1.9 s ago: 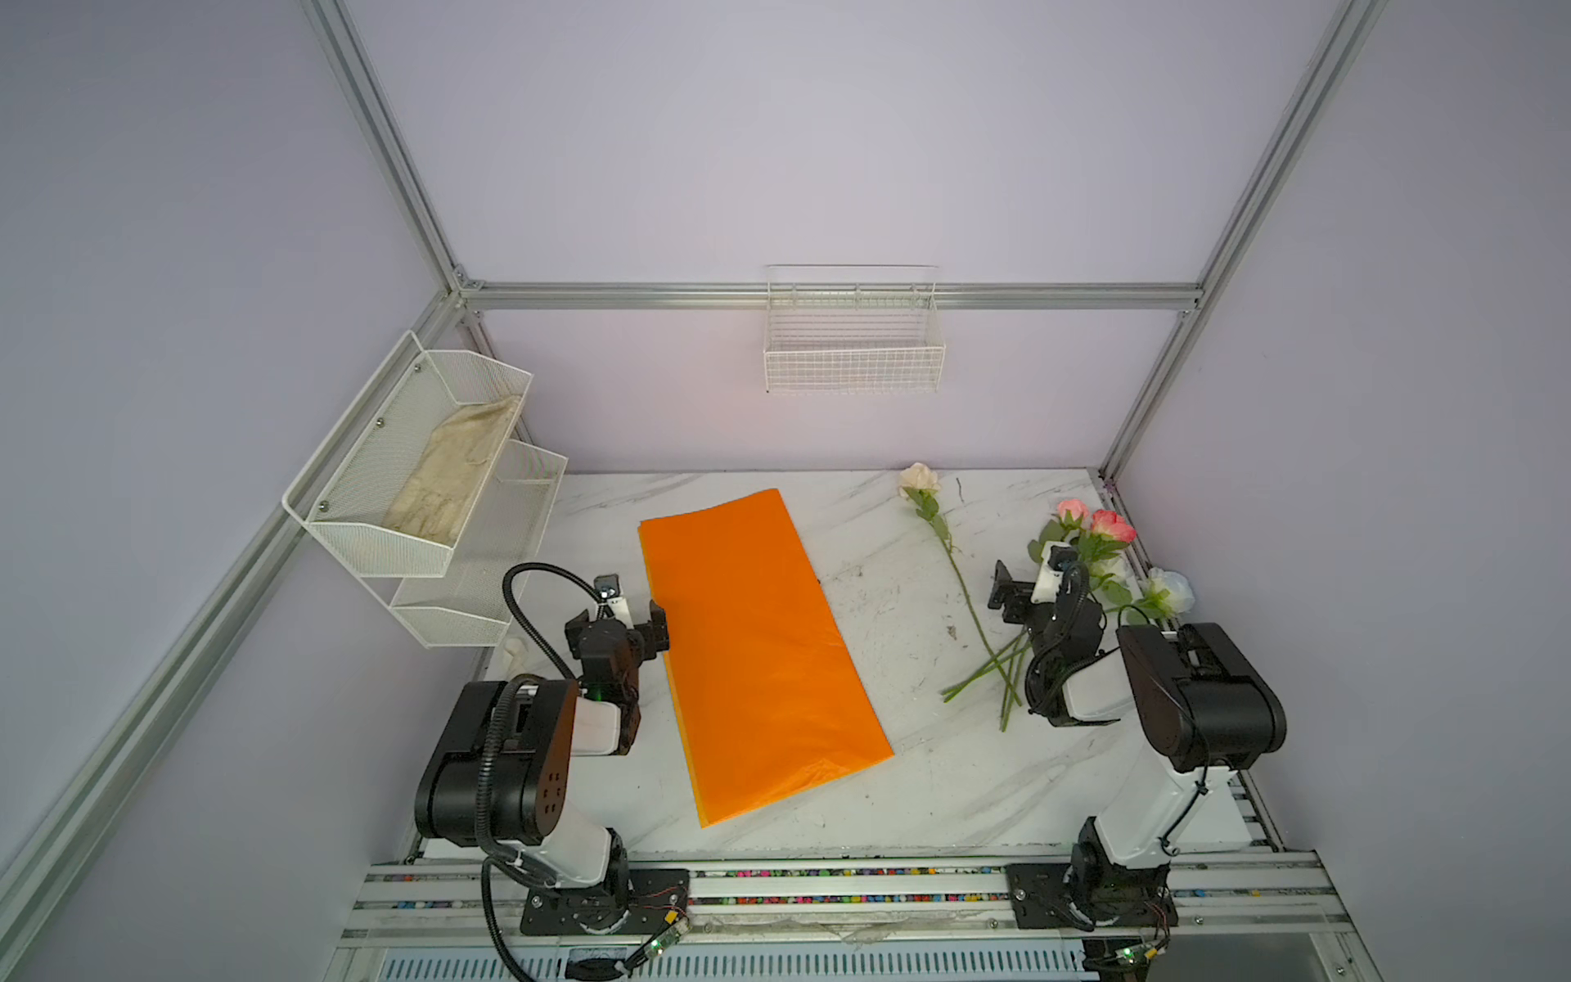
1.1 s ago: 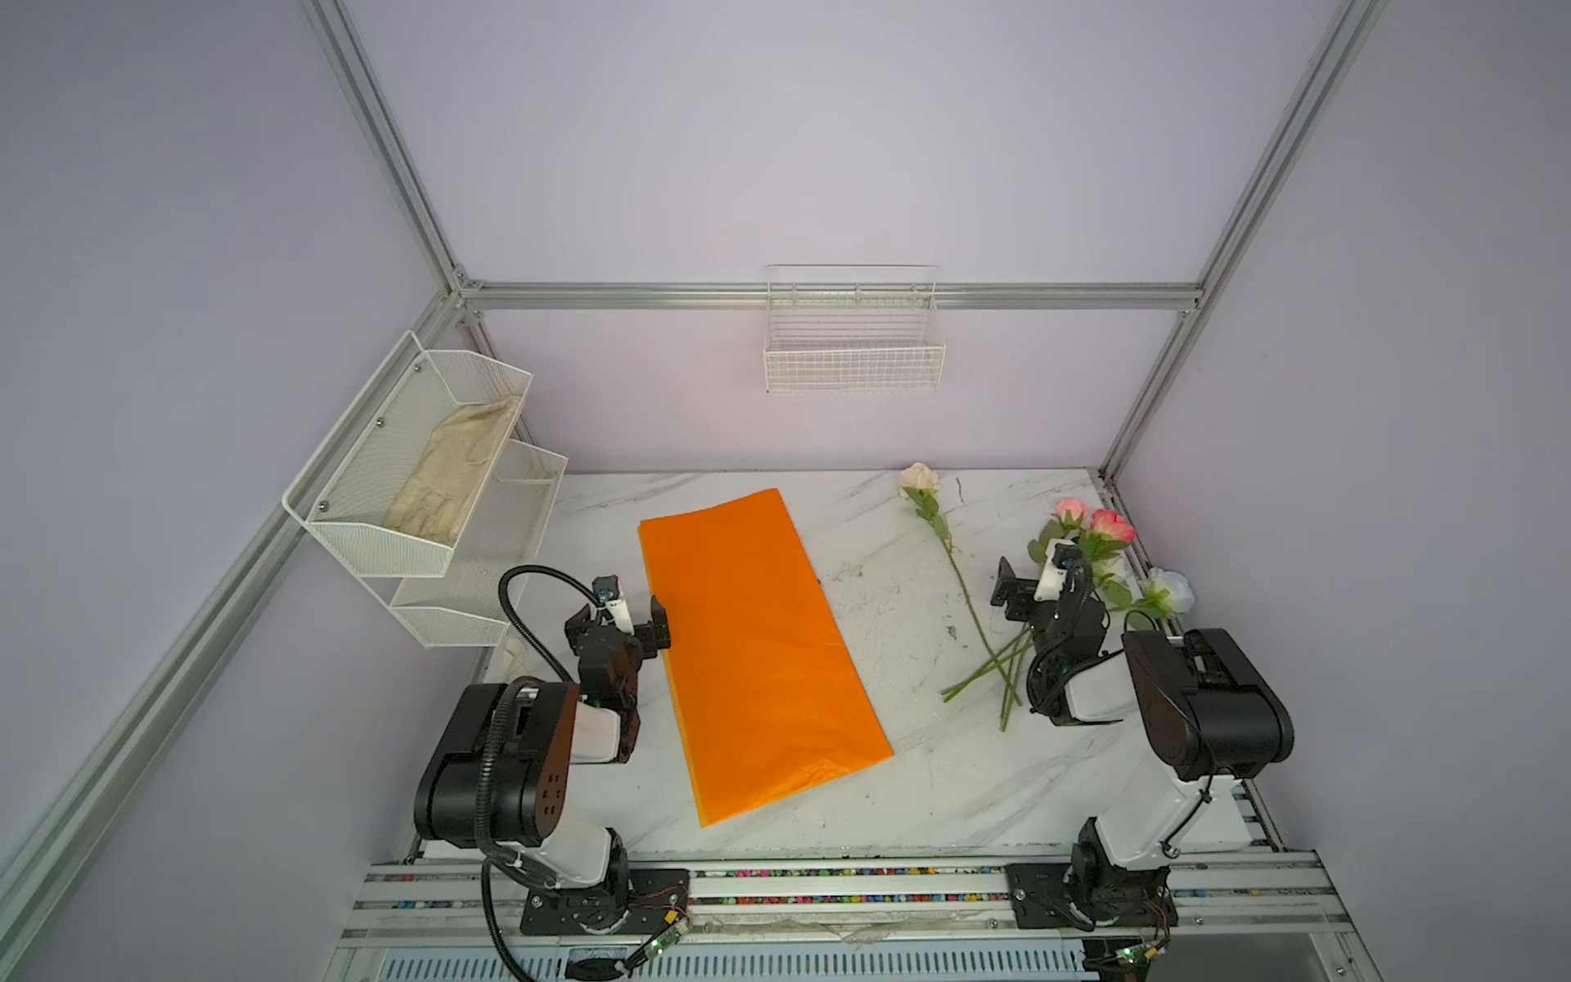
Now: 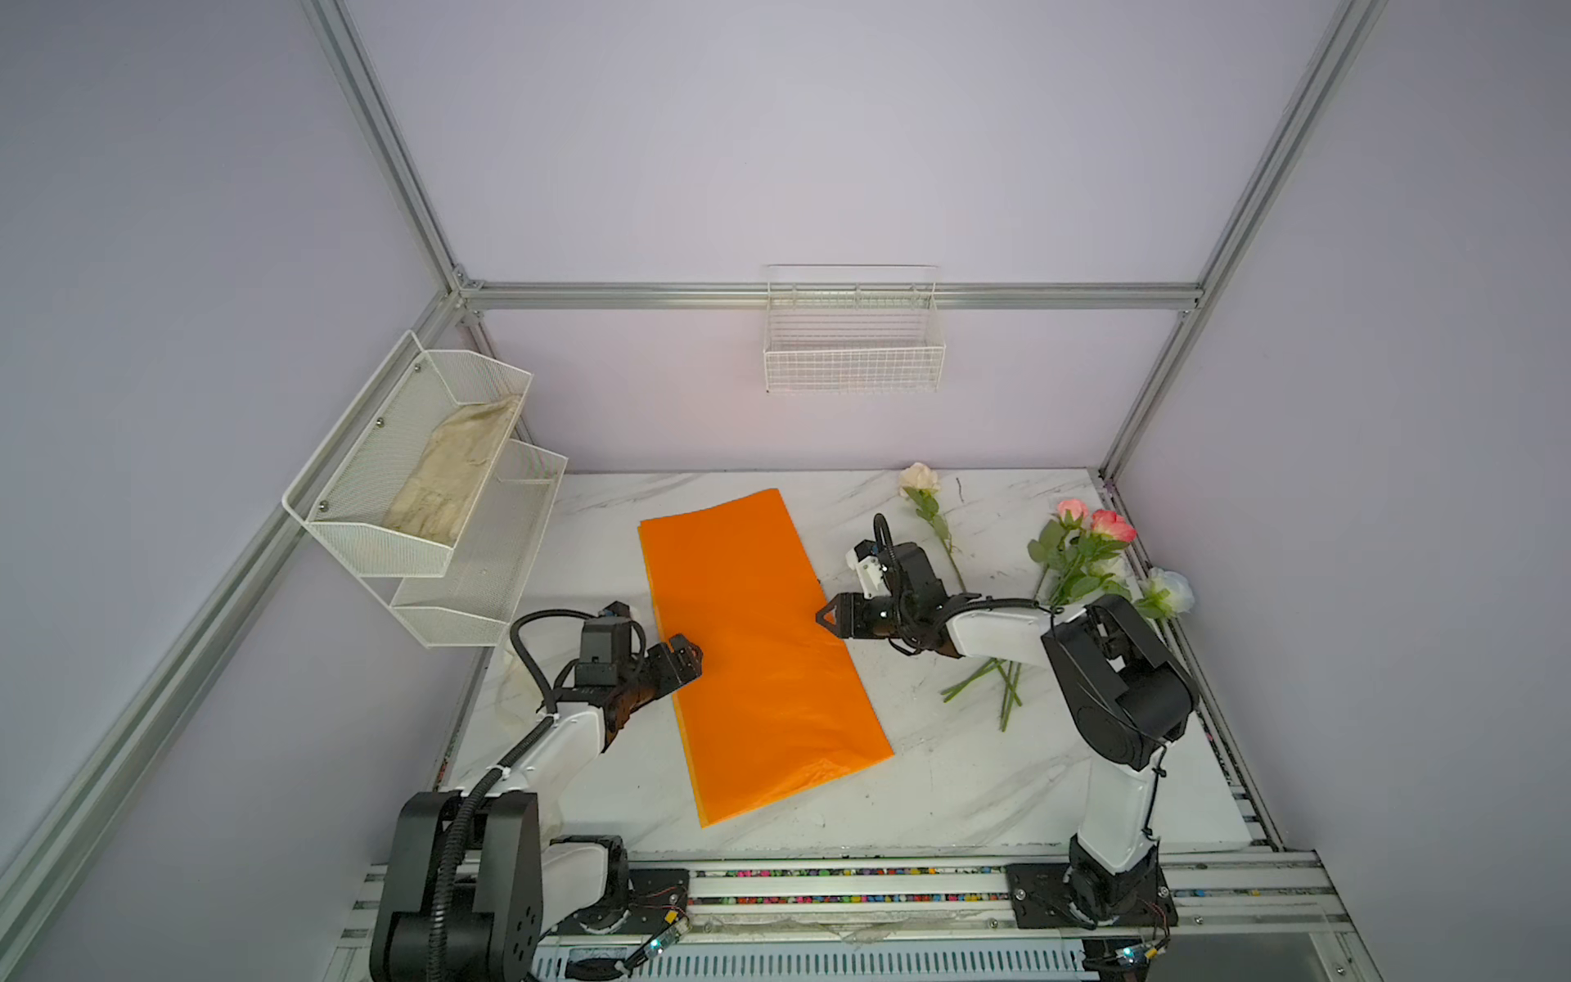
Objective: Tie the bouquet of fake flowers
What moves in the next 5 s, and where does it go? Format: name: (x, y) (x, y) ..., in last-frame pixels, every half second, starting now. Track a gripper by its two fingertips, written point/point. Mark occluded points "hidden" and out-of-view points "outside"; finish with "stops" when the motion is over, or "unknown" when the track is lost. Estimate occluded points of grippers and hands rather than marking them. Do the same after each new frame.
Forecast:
orange wrapping paper: (754, 655) (755, 655) (758, 653) (765, 653) (773, 652) (782, 645) stops
robot's left gripper: (656, 677)/(700, 653) (675, 679)/(711, 657) (685, 679)/(719, 660) (693, 682)/(727, 663) (700, 681)/(732, 661) (712, 668)/(737, 646) (722, 654)/(741, 633) (726, 651)/(743, 630) (726, 665)/(744, 639) (731, 668)/(745, 648) (724, 671)/(735, 656)
robot's right gripper: (817, 618)/(837, 619) (826, 628)/(843, 630) (942, 635)/(965, 646) (1007, 629)/(1033, 644) (878, 615)/(901, 619) (866, 630)/(888, 633) stops

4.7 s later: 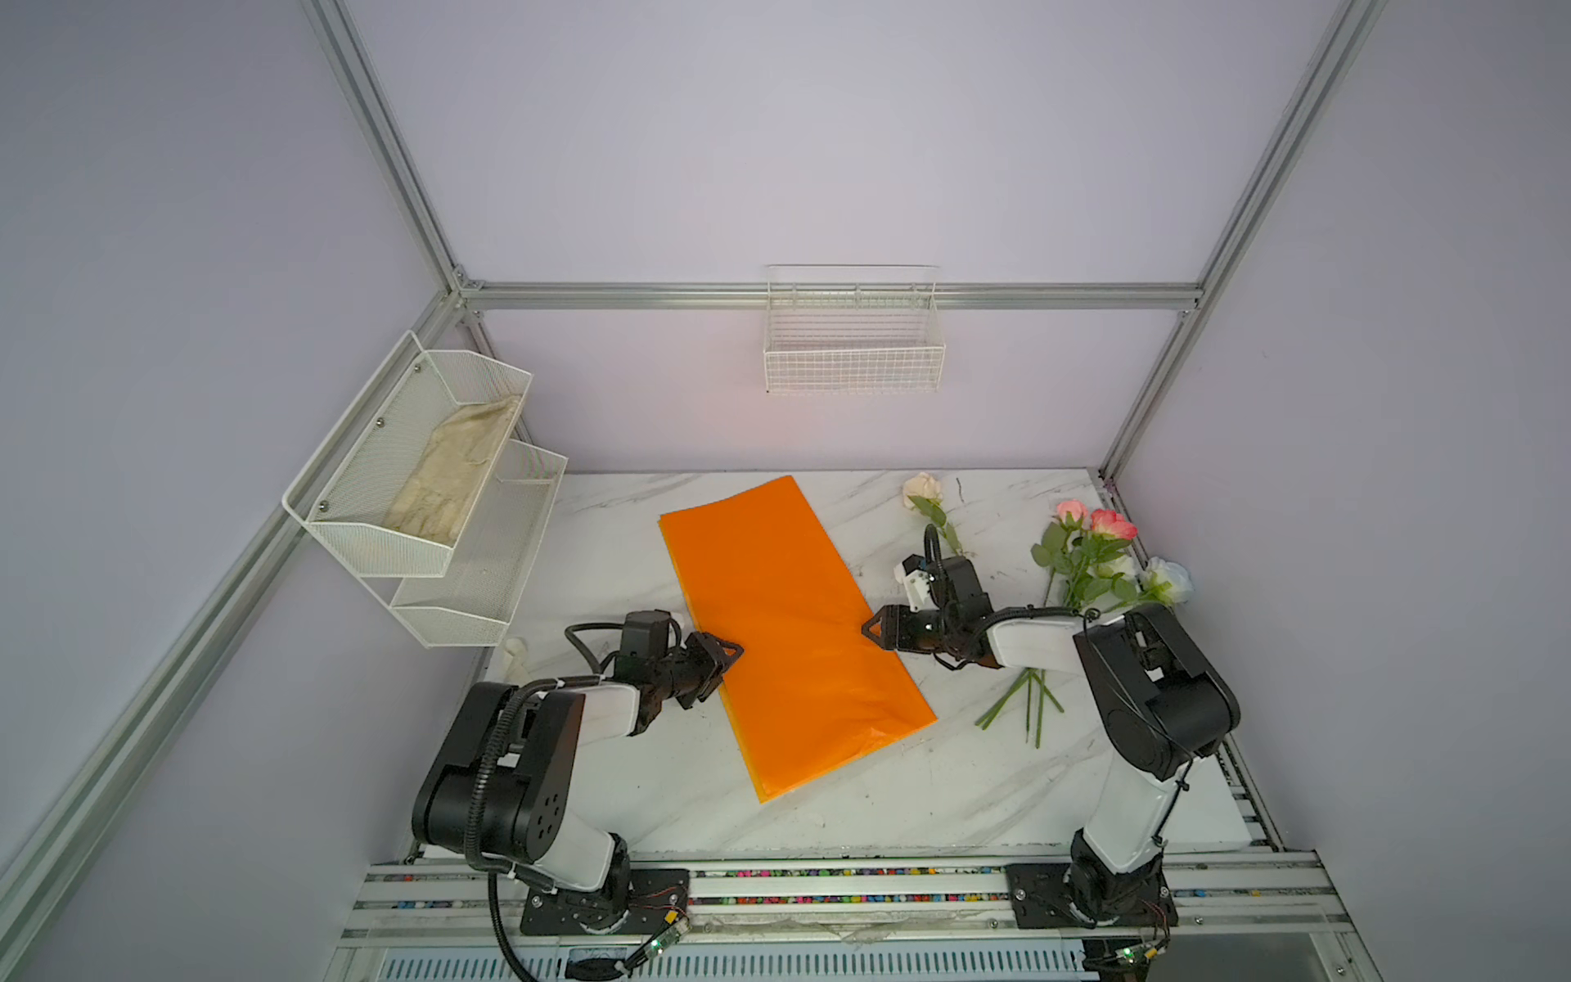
robot's left gripper: (730, 669)/(742, 651) (724, 671)/(732, 661) (726, 662)/(727, 661) (737, 620)/(737, 620) (740, 596)/(741, 595) (740, 591)/(741, 591) (734, 603)/(746, 587) (697, 603)/(727, 580) (751, 638)/(780, 627) (740, 660)/(766, 648) (705, 689)/(731, 675)
robot's right gripper: (861, 631)/(883, 634) (861, 632)/(883, 635) (862, 633)/(884, 636) (867, 575)/(896, 568) (817, 681)/(836, 628) (793, 750)/(810, 687) (807, 676)/(809, 674) (872, 606)/(873, 606) (897, 587)/(898, 587) (944, 569)/(945, 569) (960, 558)/(961, 558)

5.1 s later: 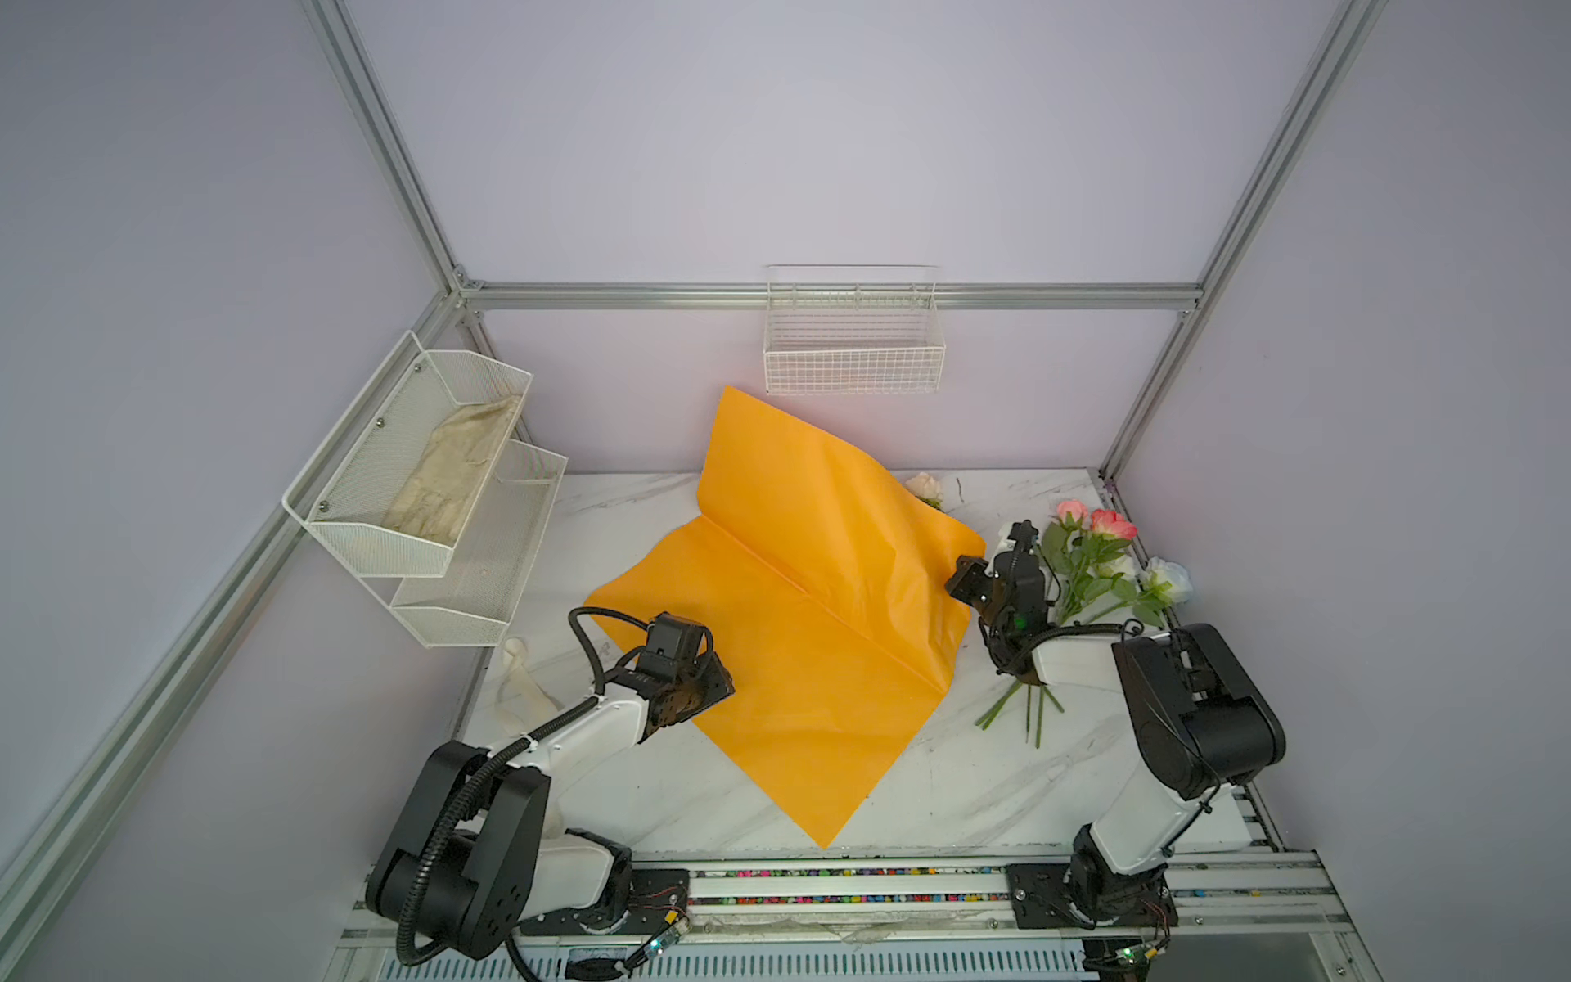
orange wrapping paper: (800, 614) (785, 636) (783, 641) (781, 646) (784, 646) (781, 648) (773, 651) (773, 651) (784, 646) (805, 638) (805, 638)
cream rose: (962, 560) (962, 560) (962, 560) (962, 560) (962, 560) (962, 560) (966, 560) (999, 521) (1018, 484) (947, 532) (819, 565)
robot's left gripper: (704, 692)/(729, 677) (699, 706)/(724, 691) (699, 684)/(730, 670) (729, 655)/(759, 643) (735, 663)/(761, 652) (712, 683)/(738, 669) (695, 675)/(722, 660) (752, 665)/(781, 658) (780, 659)/(809, 653) (794, 649)/(826, 640) (691, 630)/(725, 610)
robot's right gripper: (958, 559)/(959, 560) (962, 580)/(962, 580) (949, 575)/(975, 585) (874, 613)/(891, 617) (912, 588)/(934, 595) (967, 542)/(992, 547) (953, 561)/(968, 561) (982, 534)/(985, 534) (1016, 468)/(1019, 468) (934, 534)/(935, 535) (797, 561)/(799, 562)

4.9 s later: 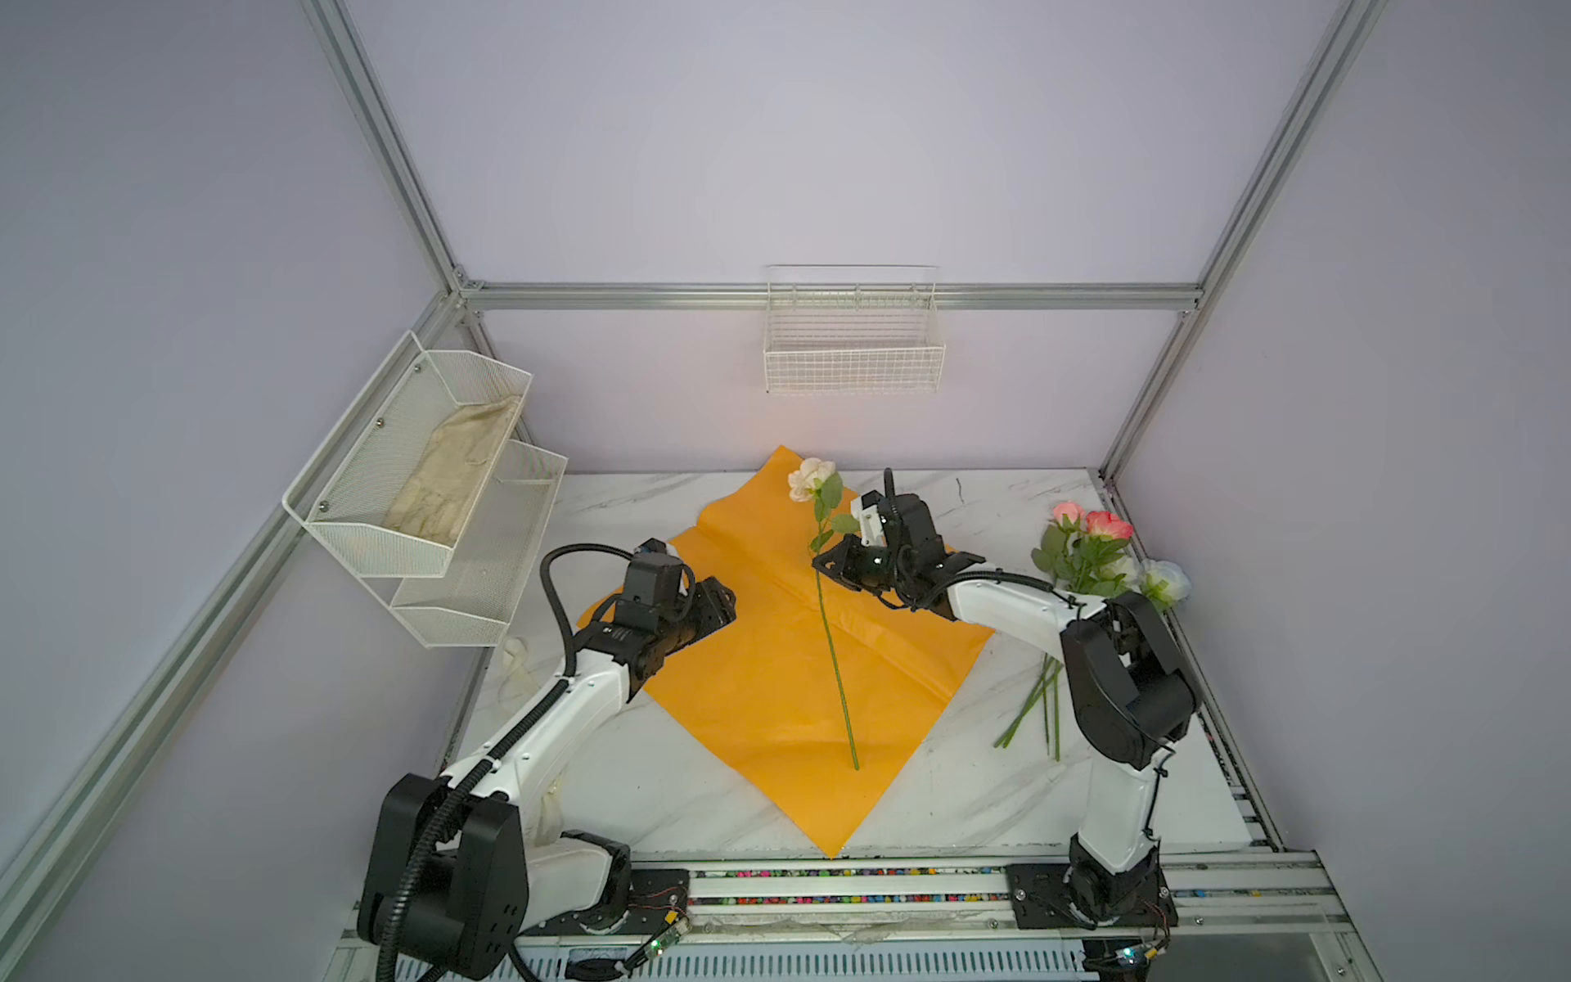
cream rose: (827, 567) (785, 557) (782, 557) (773, 557) stops
robot's left gripper: (702, 616)/(735, 597) (690, 646)/(724, 626) (692, 656)/(726, 636) (695, 654)/(730, 634) (697, 653)/(731, 633) (699, 652)/(735, 631) (769, 652)/(805, 638) (828, 647)/(865, 639) (848, 647)/(885, 641) stops
robot's right gripper: (814, 562)/(816, 563) (772, 554)/(773, 555) (768, 560)/(771, 562) (759, 554)/(761, 555) (753, 565)/(755, 566) (781, 550)/(799, 560) (1058, 547)/(1074, 562) (1051, 601)/(1062, 608) (1038, 608)/(1051, 614) (1039, 606)/(1051, 611) (1036, 630)/(1049, 635)

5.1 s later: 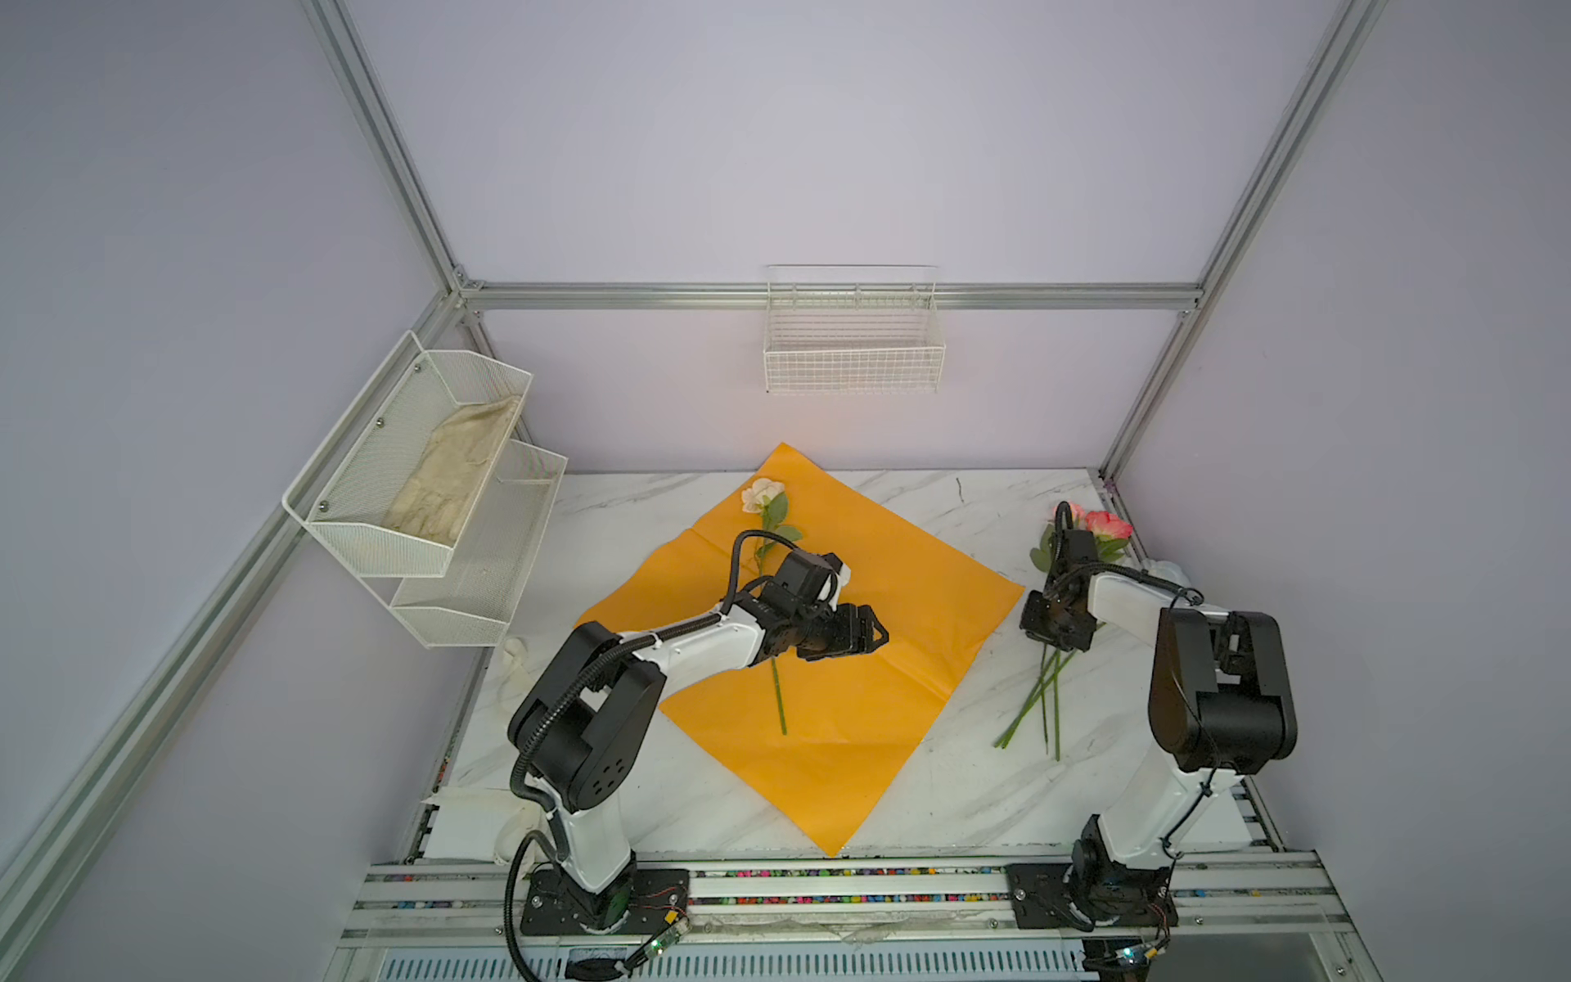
light pink rose: (1056, 584) (1048, 579) (931, 508) (803, 542) stops
deep pink rose: (1080, 594) (1080, 594) (1080, 594) (1080, 594) (1080, 594) (1079, 594) (1078, 594) (1074, 592) (1078, 546) (940, 533) (840, 544)
robot's left gripper: (851, 644)/(888, 638) (846, 641)/(884, 635) (724, 594)/(776, 575) (662, 627)/(716, 599) (682, 625)/(733, 599) (743, 639)/(792, 620) (835, 647)/(885, 641) (821, 637)/(872, 633) (798, 623)/(851, 615) (673, 616)/(726, 587) (683, 629)/(734, 599)
robot's right gripper: (1034, 632)/(1048, 637) (1043, 614)/(1046, 615) (892, 558)/(894, 559) (799, 590)/(801, 591) (795, 600)/(809, 604) (975, 559)/(994, 572) (1057, 608)/(1075, 620) (1056, 619)/(1061, 622) (1067, 590)/(1068, 591) (903, 554)/(904, 555) (813, 577)/(814, 578)

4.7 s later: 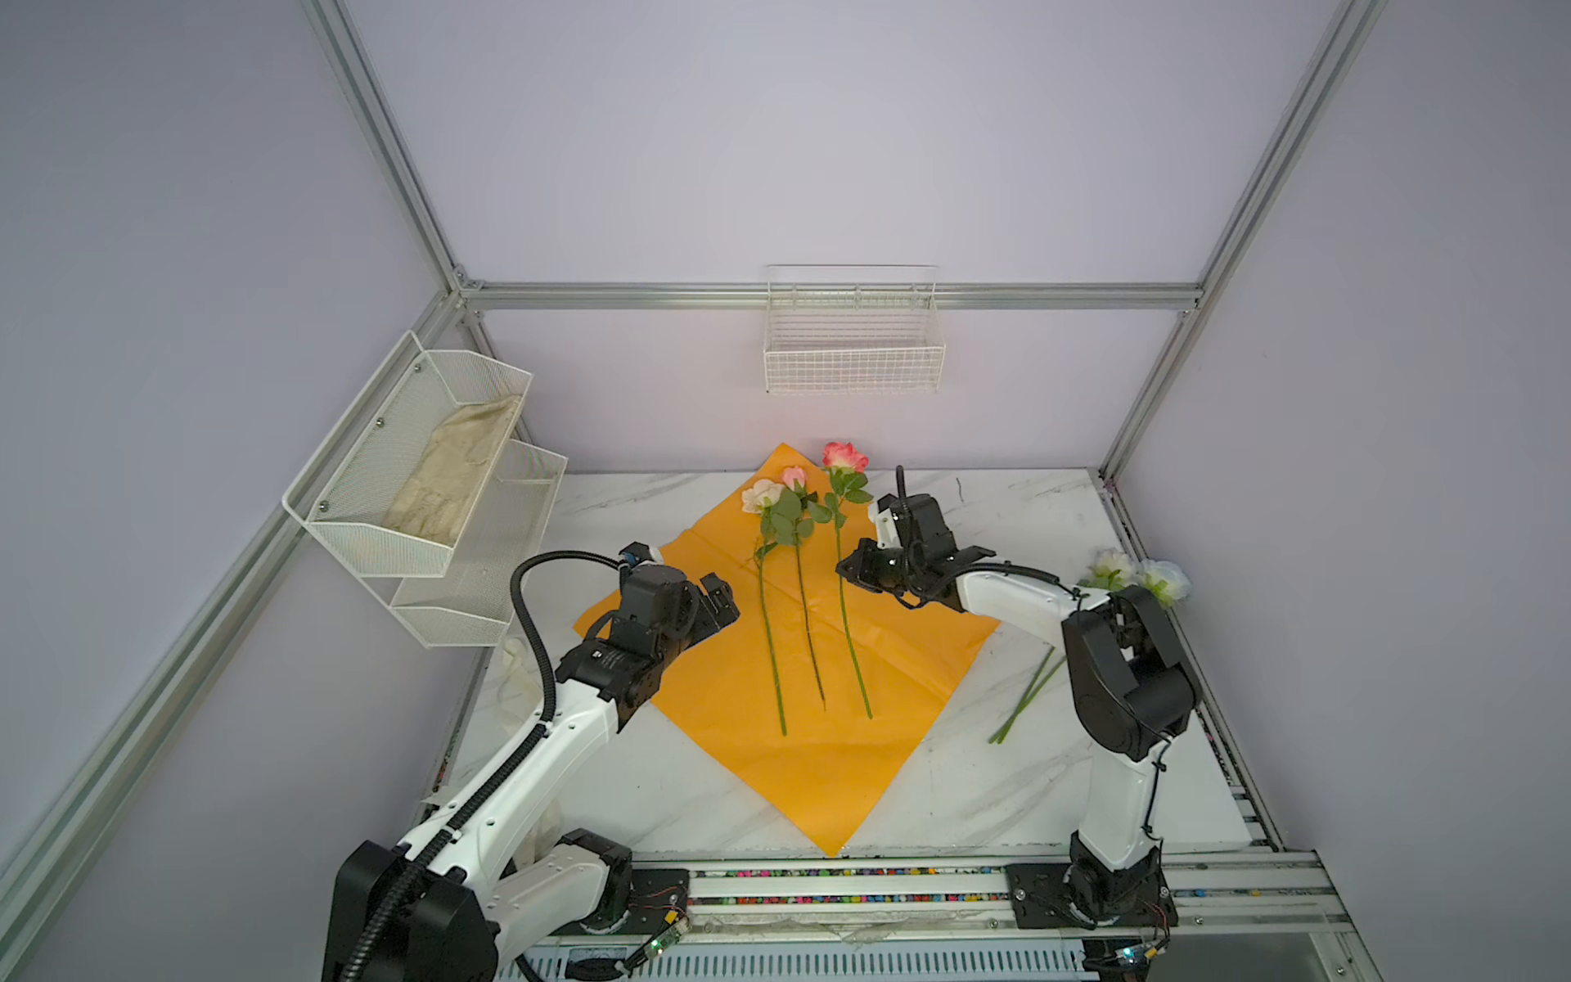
white rose: (1075, 621) (1075, 621) (1075, 621) (1075, 621) (1075, 621) (1069, 617) (979, 555) (843, 561) (784, 576) stops
robot's left gripper: (677, 619)/(729, 589) (685, 631)/(736, 601) (737, 626)/(785, 606) (860, 640)/(910, 639) (870, 645)/(921, 648) (871, 643)/(922, 647) (798, 602)/(857, 600) (656, 610)/(717, 587) (658, 618)/(718, 595) (732, 611)/(785, 597) (867, 643)/(916, 645)
robot's right gripper: (838, 568)/(839, 569) (809, 585)/(813, 587) (872, 550)/(888, 558) (1071, 587)/(1087, 600) (1065, 610)/(1081, 620) (1068, 617)/(1070, 618) (1013, 539)/(1015, 540) (794, 562)/(795, 562) (774, 586)/(780, 587) (860, 539)/(878, 545) (1075, 602)/(1092, 615)

